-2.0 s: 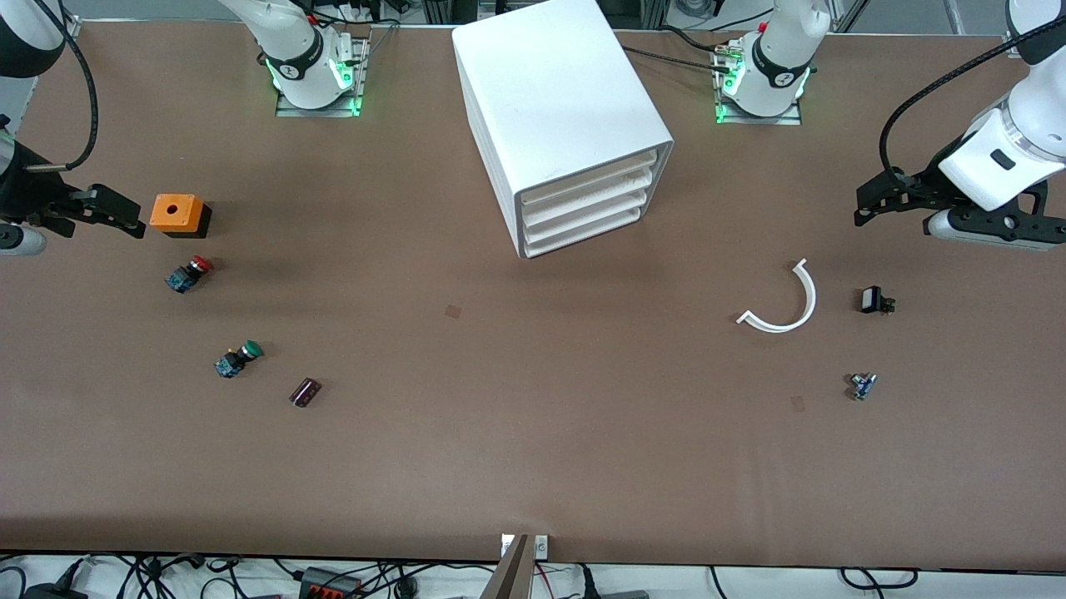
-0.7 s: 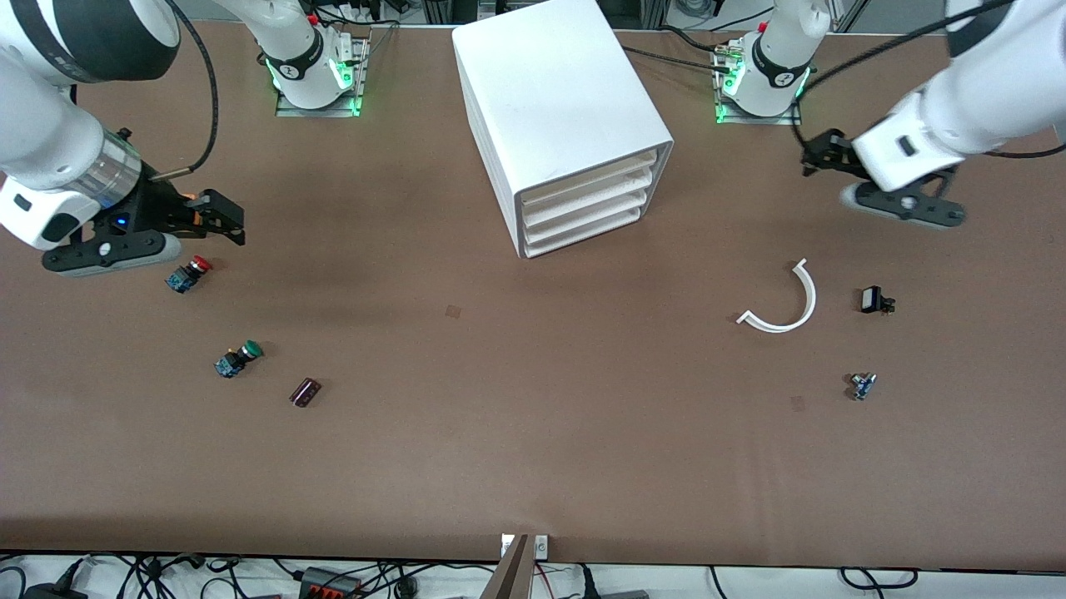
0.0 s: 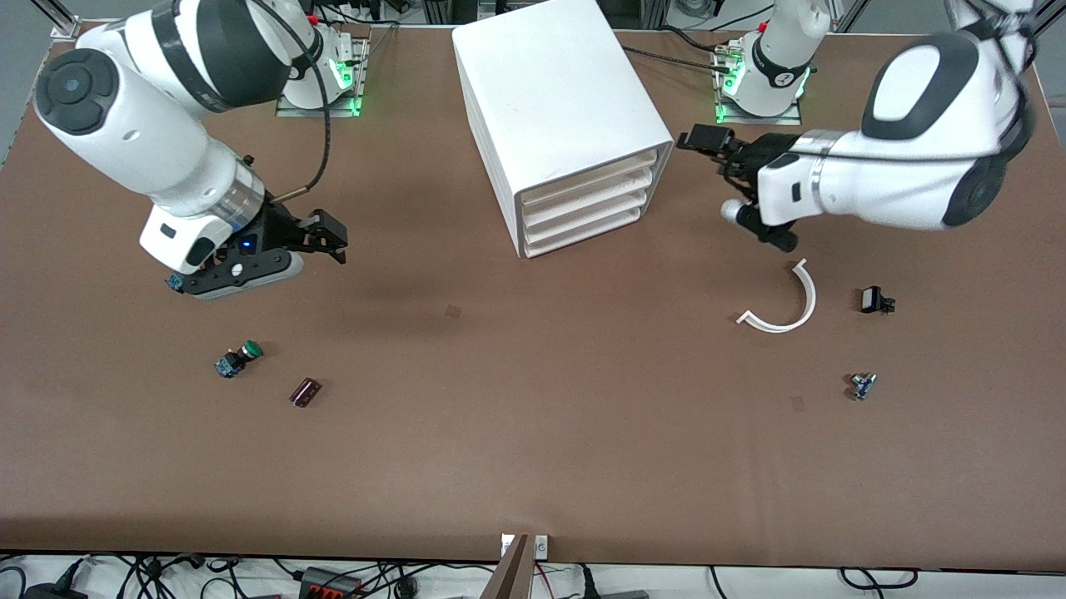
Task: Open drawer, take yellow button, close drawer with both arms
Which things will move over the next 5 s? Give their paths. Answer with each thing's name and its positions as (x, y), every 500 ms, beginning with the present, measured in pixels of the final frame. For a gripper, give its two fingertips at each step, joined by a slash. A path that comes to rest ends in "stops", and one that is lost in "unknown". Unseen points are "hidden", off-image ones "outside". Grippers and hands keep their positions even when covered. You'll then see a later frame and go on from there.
white top drawer: (563, 105) (563, 105) (563, 105) (563, 105) (571, 128) (580, 150) (587, 169) (590, 175) (592, 182) stops
yellow push button: hidden hidden hidden hidden hidden hidden (584, 206) (587, 213) (590, 221) stops
robot's left gripper: (680, 142)/(717, 167) (636, 187)/(651, 212) (621, 188)/(625, 214) (614, 174)/(615, 195) (606, 169)/(607, 176) (607, 179)/(607, 184) (637, 238)/(637, 243) (649, 251)/(649, 267) (685, 248)/(696, 270) (717, 254)/(756, 267) (740, 270)/(789, 279)
robot's right gripper: (280, 275)/(338, 260) (288, 277)/(346, 262) (312, 285)/(370, 268) (341, 281)/(397, 266) (395, 270)/(451, 255) (429, 262)/(485, 245) (468, 254)/(522, 233) (524, 240)/(577, 216) (566, 240)/(613, 216) (571, 240)/(616, 218) (578, 240)/(610, 225)

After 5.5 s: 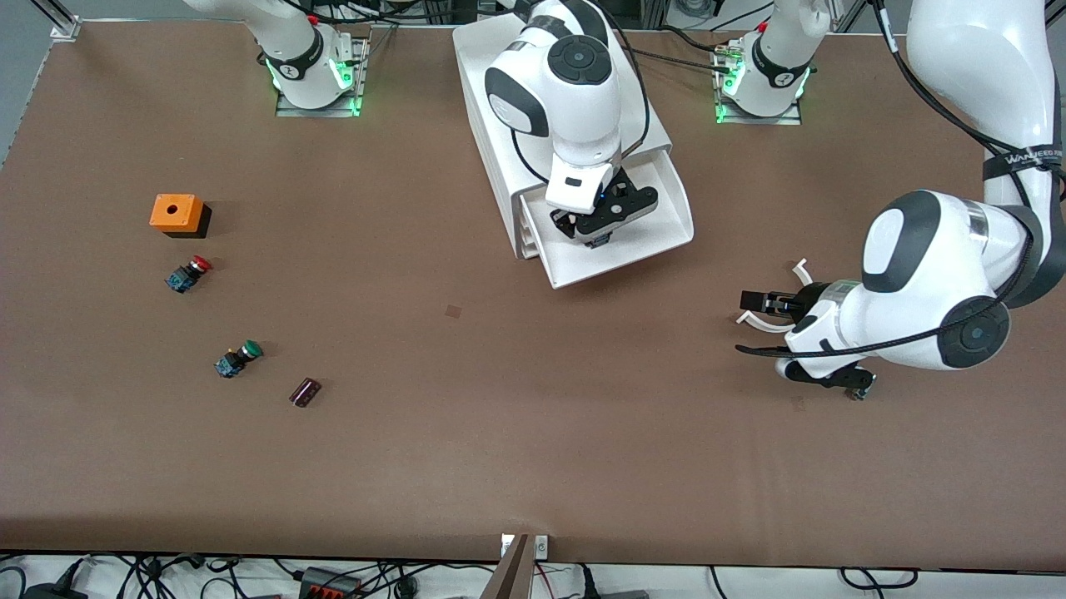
yellow push button: (593, 226) (607, 227) (502, 262) (401, 295) (349, 313) (350, 311) (364, 303) stops
robot's left gripper: (745, 299)/(795, 306) (739, 300)/(791, 304) (722, 325)/(774, 320) (708, 328)/(760, 322) (703, 323)/(754, 316) (695, 322)/(746, 315) (687, 317)/(738, 311) (637, 287)/(688, 284) (643, 301)/(692, 291) (635, 312)/(681, 298) (595, 280)/(640, 267)
robot's right gripper: (584, 242)/(607, 232) (598, 241)/(619, 232) (504, 282)/(530, 277) (374, 326)/(398, 324) (330, 336)/(352, 333) (349, 328)/(368, 323) (362, 318)/(380, 313) (360, 314)/(380, 309) (303, 328)/(353, 317) (235, 308)/(294, 299) (169, 305)/(234, 301)

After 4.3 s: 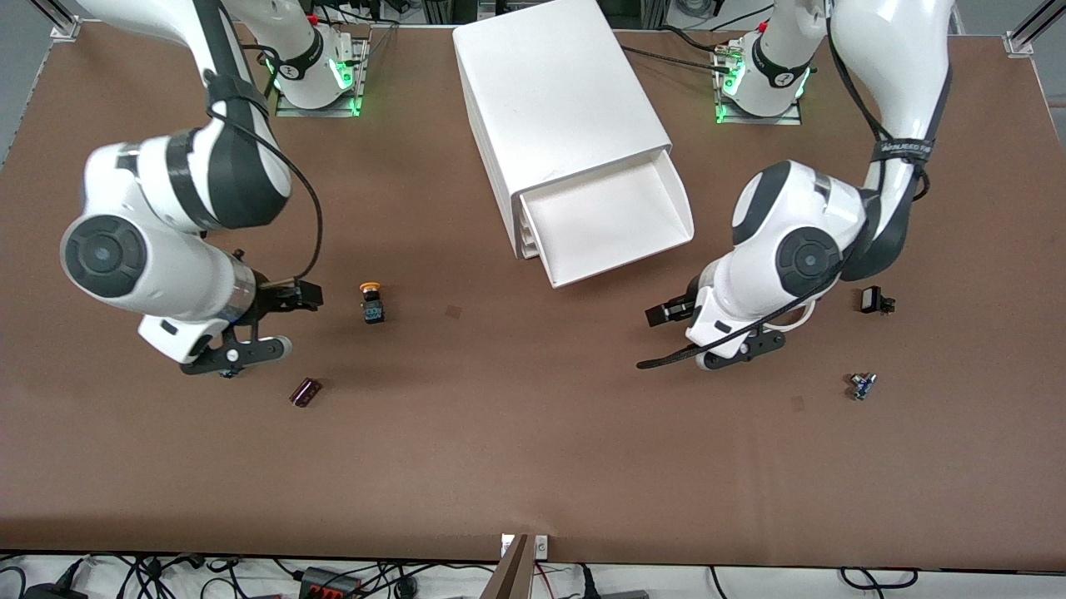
white top drawer: (595, 186) (595, 186) (583, 158) (574, 132) (565, 108) stops
robot's left gripper: (654, 316)/(701, 302) (601, 289)/(646, 275) (576, 256)/(622, 246) (564, 229)/(610, 222) (562, 209)/(608, 204) (567, 210)/(614, 204) (649, 253)/(704, 247) (774, 258)/(839, 263) (872, 207)/(943, 216) (891, 196)/(957, 207) (879, 188)/(945, 199)
robot's right gripper: (254, 315)/(311, 305) (192, 304)/(255, 298) (134, 304)/(200, 302) (66, 283)/(131, 284) (22, 240)/(89, 245) (31, 226)/(101, 230) (54, 203)/(120, 206) (50, 206)/(118, 209) (48, 209)/(116, 212) (49, 211)/(118, 214) (57, 215)/(125, 218)

